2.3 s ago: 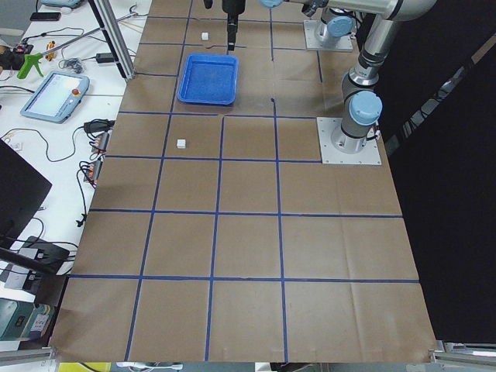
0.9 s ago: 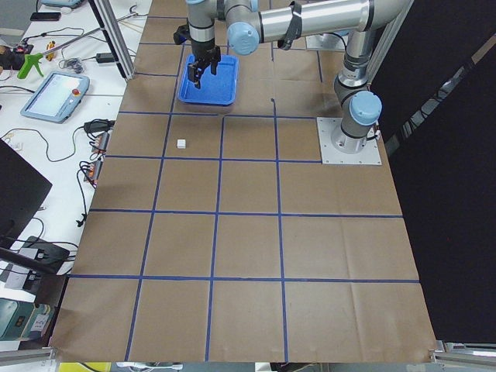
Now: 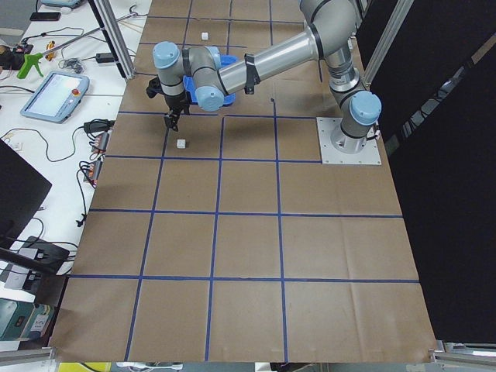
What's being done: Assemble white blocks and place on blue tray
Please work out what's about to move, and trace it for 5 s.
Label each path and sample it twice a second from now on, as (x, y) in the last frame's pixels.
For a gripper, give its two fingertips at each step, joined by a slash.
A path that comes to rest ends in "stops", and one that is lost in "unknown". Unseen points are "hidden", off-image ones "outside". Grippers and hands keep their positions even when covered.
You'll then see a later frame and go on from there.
white block: (181, 143) (181, 143) (181, 143) (181, 143) (187, 130) (197, 100) (208, 71) (210, 73) (212, 76) (214, 78) (215, 81)
robot's left gripper: (177, 130)/(187, 115) (177, 144)/(182, 128) (179, 151)/(183, 136) (180, 152)/(183, 140) (179, 143)/(181, 137) (186, 106)/(190, 101) (206, 74)/(211, 71) (212, 73)/(219, 72) (212, 75)/(219, 75) (211, 80)/(217, 80) (209, 84)/(216, 84)
robot's right gripper: outside outside outside (213, 15)/(197, 14) (212, 29)/(196, 29) (214, 35)/(198, 36) (212, 36)/(200, 37) (209, 37)/(202, 37) (205, 32)/(199, 32) (203, 20)/(197, 20) (209, 14)/(202, 13)

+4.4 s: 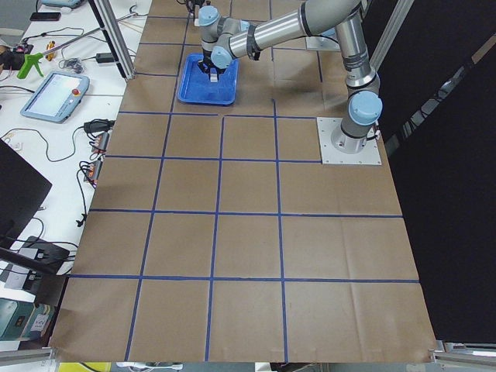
white block: hidden hidden (209, 13) hidden hidden hidden (205, 51) (207, 69) (211, 74) (214, 77) (216, 78)
robot's left gripper: (211, 80)/(218, 80) (209, 83)/(216, 83) (207, 84)/(218, 85) (206, 84)/(220, 84) (205, 77)/(220, 77) (207, 63)/(223, 60) (218, 48)/(233, 42) (225, 49)/(234, 40) (232, 51)/(233, 39) (235, 47)/(235, 33) (235, 48)/(234, 34)
robot's right gripper: (202, 23)/(196, 22) (207, 14)/(201, 13) (214, 15)/(207, 14) (214, 16)/(208, 15) (214, 18)/(208, 18) (212, 33)/(205, 32) (210, 54)/(203, 53) (211, 72)/(205, 71) (216, 77)/(209, 76) (218, 78)/(212, 77) (220, 80)/(213, 79)

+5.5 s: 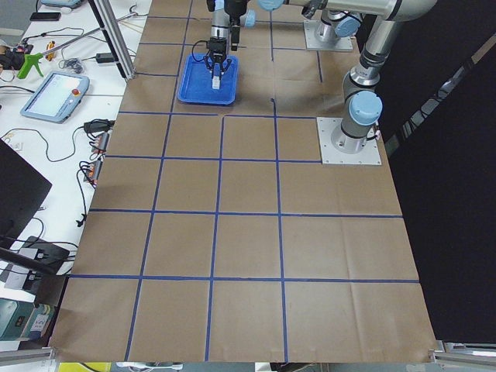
robot's right gripper: (221, 81)/(214, 80) (221, 81)/(214, 80) (221, 81)/(215, 80) (221, 81)/(215, 80) (221, 81)/(214, 80) (225, 80)/(211, 79) (225, 77)/(208, 75) (225, 63)/(209, 61) (225, 34)/(214, 29) (227, 6)/outside outside

